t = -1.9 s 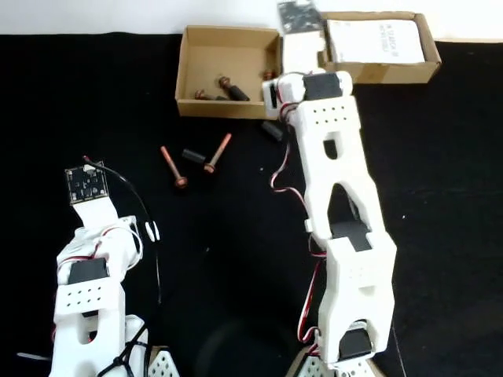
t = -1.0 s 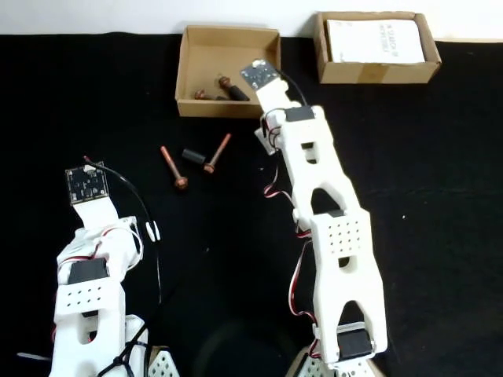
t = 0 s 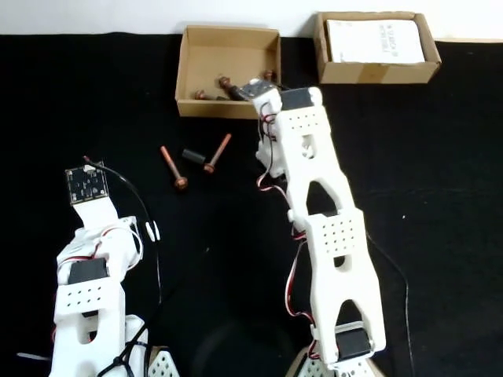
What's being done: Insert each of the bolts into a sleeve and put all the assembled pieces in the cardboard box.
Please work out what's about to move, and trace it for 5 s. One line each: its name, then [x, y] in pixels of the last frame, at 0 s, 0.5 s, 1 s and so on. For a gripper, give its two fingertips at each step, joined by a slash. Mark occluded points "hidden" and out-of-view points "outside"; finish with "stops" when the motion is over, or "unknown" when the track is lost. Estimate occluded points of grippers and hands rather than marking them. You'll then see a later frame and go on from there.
copper bolt: [174, 168] [174, 168] [174, 168] [174, 168] [174, 168] hidden hidden hidden [196, 198] [201, 207] [205, 219]
copper bolt: [218, 154] [218, 154] [218, 154] [218, 154] [218, 154] [218, 154] [218, 154] [218, 154] [231, 157] [237, 159] [237, 159]
left gripper: [107, 235]/[118, 232] [107, 235]/[118, 232] [107, 235]/[118, 232] [105, 218]/[118, 215] [135, 179]/[154, 178] [149, 171]/[171, 171] [157, 173]/[181, 173] [165, 174]/[191, 174] [171, 181]/[181, 196] [171, 184]/[169, 208] [171, 187]/[180, 209]
right gripper: [288, 158]/[274, 163] [280, 172]/[267, 177] [280, 180]/[267, 185] [309, 168]/[296, 173] [349, 208]/[335, 210] [357, 224]/[343, 225] [358, 231]/[343, 231] [358, 237]/[343, 236] stops

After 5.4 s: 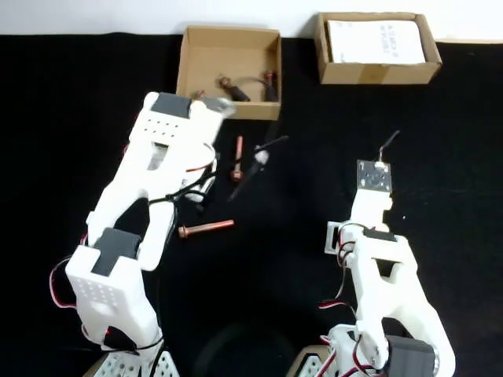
copper bolt: [205, 228] [205, 228] [205, 225] [203, 207] [200, 183] [200, 183] [200, 183] [193, 191] [184, 197] [167, 187] [166, 159]
left gripper: [174, 191]/[199, 208] [189, 218]/[216, 207] [186, 224]/[212, 219] [179, 213]/[205, 205] [169, 183]/[200, 168] [163, 176]/[208, 157] [168, 185]/[202, 163] [167, 185]/[189, 171] [167, 183]/[181, 177] [160, 169]/[173, 169] [160, 145]/[173, 147]
right gripper: [358, 239]/[343, 237] [358, 239]/[343, 237] [358, 239]/[343, 237] [358, 239]/[343, 237] [358, 239]/[343, 237] [358, 239]/[343, 237] [358, 239]/[343, 237] [358, 239]/[343, 237] [358, 239]/[343, 237] [340, 217]/[323, 217] [300, 190]/[281, 195]

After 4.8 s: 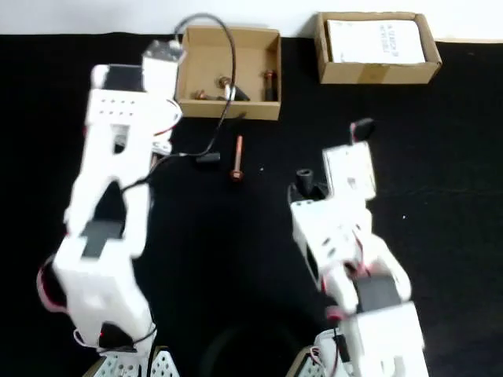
copper bolt: [153, 171] [184, 142] [224, 131] [250, 141] [251, 141] [254, 145] [252, 144] [251, 146] [258, 163] [261, 181] [294, 161]
black sleeve: [305, 182] [271, 199] [255, 197] [253, 196] [253, 192] [254, 193] [254, 193] [255, 193] [258, 193] [263, 190] [292, 168]
left gripper: [148, 154]/[160, 156] [179, 131]/[191, 135] [217, 123]/[232, 128] [243, 131]/[259, 140] [242, 130]/[259, 139] [246, 133]/[263, 142] [244, 133]/[261, 142] [244, 135]/[261, 144] [249, 150]/[267, 158] [232, 162]/[256, 169] [183, 150]/[209, 158]
right gripper: [314, 184]/[295, 188] [280, 198]/[262, 206] [264, 193]/[245, 204] [262, 191]/[244, 202] [262, 186]/[244, 198] [263, 187]/[246, 198] [263, 187]/[246, 198] [263, 186]/[246, 198] [267, 187]/[249, 198] [272, 184]/[254, 194] [301, 162]/[281, 167]

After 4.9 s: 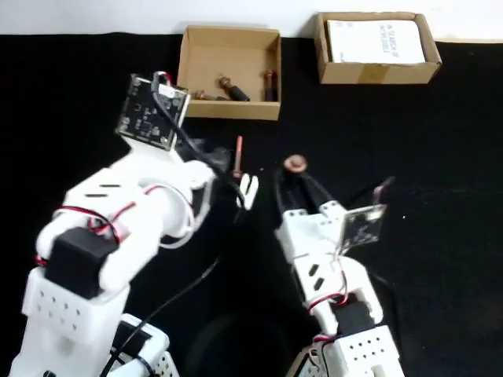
copper bolt: [295, 173] [289, 112] [280, 91] [271, 70] [265, 64] [264, 81] [245, 86] stops
black sleeve: [293, 181] [288, 119] [280, 97] [271, 76] [265, 69] [264, 86] [247, 91] [250, 93] hidden [251, 93] [251, 93]
left gripper: [198, 143]/[225, 152] [123, 177]/[145, 182] [123, 189]/[145, 194] [123, 201]/[145, 205] [124, 208]/[145, 212] [124, 207]/[146, 211] [122, 207]/[143, 211] [103, 209]/[123, 207] [99, 205]/[119, 200] [96, 203]/[115, 196] [94, 203]/[112, 196]
right gripper: [302, 174]/[282, 180] [298, 113]/[278, 117] [288, 93]/[270, 96] [279, 73]/[261, 75] [273, 67]/[256, 69] [272, 82]/[255, 85] [256, 88]/[239, 91] [278, 100]/[256, 104] [265, 126]/[240, 129] [224, 151]/[199, 153] [212, 155]/[188, 157]

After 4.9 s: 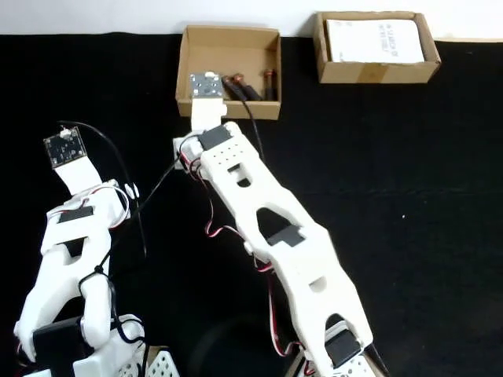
right gripper: [212, 156]/[188, 157] [211, 154]/[187, 156] [210, 156]/[190, 160] [224, 153]/[207, 157] [211, 159]/[196, 166] [255, 179]/[240, 185] [266, 182]/[252, 188] [273, 182]/[260, 186] [275, 178]/[262, 173] [278, 175]/[265, 163] [283, 173]/[270, 162]

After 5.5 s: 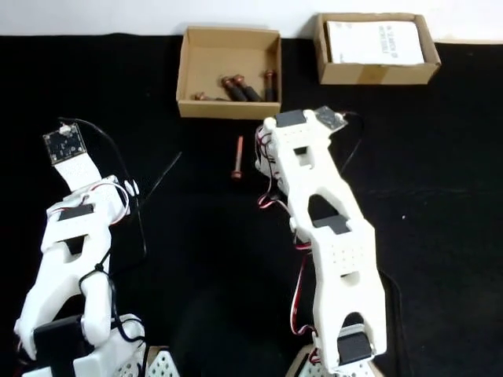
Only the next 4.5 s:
left gripper: [93, 201]/[111, 193] [93, 201]/[111, 193] [93, 201]/[111, 193] [93, 201]/[111, 193] [93, 201]/[111, 193] [99, 191]/[118, 184] [175, 150]/[197, 149] [222, 147]/[244, 149] [229, 159]/[249, 163] [230, 166]/[244, 169]
right gripper: [288, 171]/[276, 160] [278, 177]/[265, 172] [268, 182]/[254, 184] [267, 187]/[253, 190] [284, 185]/[270, 188] [320, 177]/[306, 182] [352, 209]/[337, 214] [345, 241]/[328, 241] [336, 223]/[318, 224] [336, 223]/[318, 224]

